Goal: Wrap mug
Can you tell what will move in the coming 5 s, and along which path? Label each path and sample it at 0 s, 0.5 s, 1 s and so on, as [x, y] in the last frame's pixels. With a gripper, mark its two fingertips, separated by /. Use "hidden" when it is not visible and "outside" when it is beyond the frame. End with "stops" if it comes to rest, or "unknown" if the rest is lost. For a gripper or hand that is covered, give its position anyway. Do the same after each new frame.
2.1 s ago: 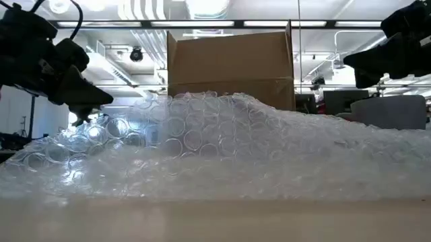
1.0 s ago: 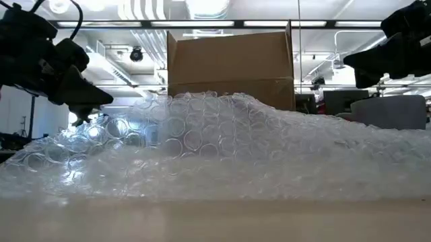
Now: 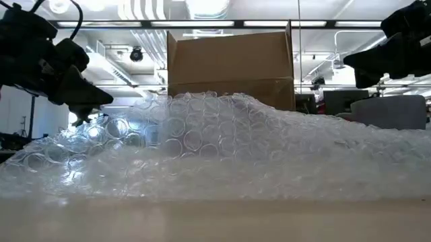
bubble wrap sheet: [219, 153] [219, 153] [219, 153] [219, 153] [219, 153] [219, 153] [223, 153] [234, 153] [241, 153] [246, 154] [252, 154]
left gripper: [113, 99]/[88, 121] [116, 98]/[90, 114] [122, 76]/[92, 103] [127, 69]/[96, 98] [129, 82]/[102, 105] [131, 95]/[109, 112] [126, 112]/[105, 122] [111, 134]/[85, 139] [110, 143]/[84, 148] [119, 149]/[90, 151] [129, 154]/[96, 154]
right gripper: [343, 61]/[358, 88] [343, 52]/[362, 95] [338, 42]/[363, 80] [328, 43]/[352, 69] [310, 60]/[323, 64] [292, 77]/[294, 59] [284, 93]/[272, 64] [292, 108]/[261, 82] [288, 103]/[261, 75] [288, 99]/[262, 72] [290, 96]/[264, 71]

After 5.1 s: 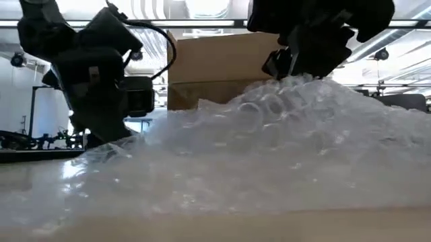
bubble wrap sheet: [253, 155] [242, 148] [247, 140] [246, 127] [244, 120] [238, 122] [238, 124] [242, 129] [249, 145] [253, 152] [251, 152]
left gripper: [131, 155]/[98, 155] [141, 115]/[109, 131] [113, 124]/[90, 130] [70, 136]/[75, 124] [59, 138]/[72, 121] [59, 131]/[74, 117] [83, 97]/[74, 87] [107, 138]/[107, 121] [114, 162]/[119, 139] stops
right gripper: [291, 95]/[264, 71] [193, 93]/[187, 73] [252, 150]/[245, 134] [287, 76]/[281, 59] [286, 32]/[282, 23] [277, 47]/[274, 35] [282, 45]/[279, 32] outside outside outside outside

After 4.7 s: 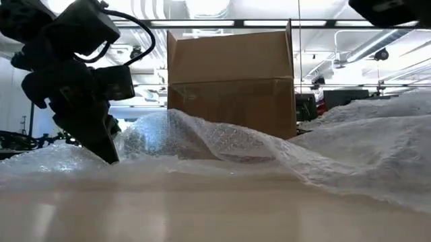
bubble wrap sheet: [253, 153] [249, 152] [235, 131] [226, 132] [222, 136] [224, 139] [238, 143] [245, 146] [241, 150] [236, 143] [230, 135]
left gripper: [116, 164]/[120, 140] [116, 164]/[120, 140] [63, 170]/[76, 145] [65, 170]/[77, 142] [85, 151]/[96, 124] [105, 142]/[108, 113] [113, 141]/[109, 111] [117, 137]/[112, 109] [112, 137]/[110, 109] [99, 139]/[105, 109] [86, 141]/[100, 110]
right gripper: outside outside [318, 24]/[313, 20] [317, 61]/[312, 57] [315, 48]/[310, 37] outside [376, 67]/[347, 36] [387, 47]/[354, 32] [420, 106]/[413, 90] [369, 80]/[364, 70] [319, 55]/[314, 50]

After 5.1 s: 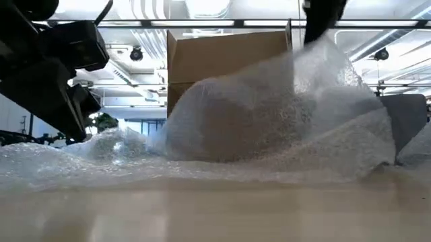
bubble wrap sheet: [229, 133] [226, 143] [215, 143] [217, 144] [217, 144] [218, 144] [219, 145] [219, 145] [219, 146] stops
gray faceted mug: [387, 130] [387, 130] [387, 130] [387, 130] [387, 130] [396, 112] [365, 83] [272, 45] [228, 50] [218, 85] [208, 120]
left gripper: [83, 141]/[99, 110] [79, 151]/[96, 116] [48, 167]/[71, 128] [45, 166]/[71, 128] [49, 164]/[74, 128] [57, 162]/[77, 125] [66, 158]/[82, 120] [77, 149]/[90, 114] [83, 143]/[95, 110] [87, 137]/[97, 108] [90, 131]/[98, 106]
right gripper: [308, 50]/[304, 46] [337, 101]/[331, 97] [327, 95]/[322, 93] [358, 62]/[347, 43] [398, 103]/[383, 90] [416, 102]/[397, 88] [423, 93]/[401, 75] outside outside outside [228, 89]/[214, 55]

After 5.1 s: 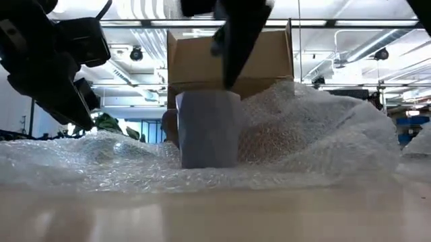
bubble wrap sheet: [219, 149] [219, 150] [218, 151] [210, 151] [201, 140] [194, 138] [189, 142] [195, 140] [192, 143] [189, 146] [178, 143]
gray faceted mug: [205, 129] [205, 130] [205, 130] [205, 130] [204, 130] [204, 129] [204, 129] [209, 129] [207, 129] [208, 129] [196, 126]
left gripper: [91, 130]/[99, 106] [109, 105]/[97, 98] [119, 96]/[88, 103] [130, 94]/[91, 100] [153, 97]/[106, 101] [173, 78]/[125, 86] [190, 53]/[142, 67] [196, 91]/[155, 100] [202, 91]/[153, 100] [207, 91]/[157, 101] [191, 99]/[160, 108]
right gripper: [228, 89]/[214, 55] [307, 50]/[298, 34] [362, 103]/[353, 92] [344, 132]/[343, 123] [287, 49]/[296, 44] [251, 39]/[255, 32] [224, 78]/[219, 67] [203, 67]/[200, 62] [239, 80]/[228, 68] [244, 84]/[226, 73] [243, 64]/[233, 57]

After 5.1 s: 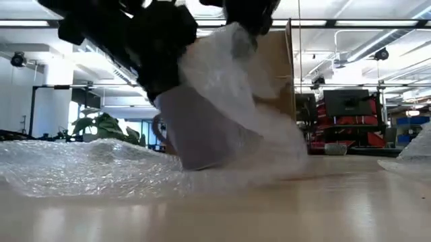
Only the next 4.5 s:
bubble wrap sheet: [176, 143] [175, 147] [183, 141] [186, 140] [180, 146] [174, 145] [168, 145] [167, 146] [174, 145] [173, 143]
gray faceted mug: [193, 126] [196, 125] [196, 126] [199, 127] [200, 129] [195, 126] [191, 125] [194, 126] [207, 128] [206, 126]
left gripper: [187, 101]/[160, 110] [187, 101]/[160, 109] [187, 101]/[160, 109] [188, 96]/[156, 105] [187, 90]/[151, 99] [183, 94]/[154, 105] [181, 97]/[156, 110] [185, 91]/[156, 102] [200, 76]/[152, 75] [200, 80]/[154, 85]
right gripper: [242, 59]/[234, 54] [251, 75]/[232, 54] [261, 74]/[251, 50] [236, 65]/[227, 56] [237, 85]/[224, 76] [227, 69]/[219, 64] [218, 64]/[214, 60] [216, 94]/[210, 87] [226, 97]/[216, 87] [223, 99]/[215, 90]

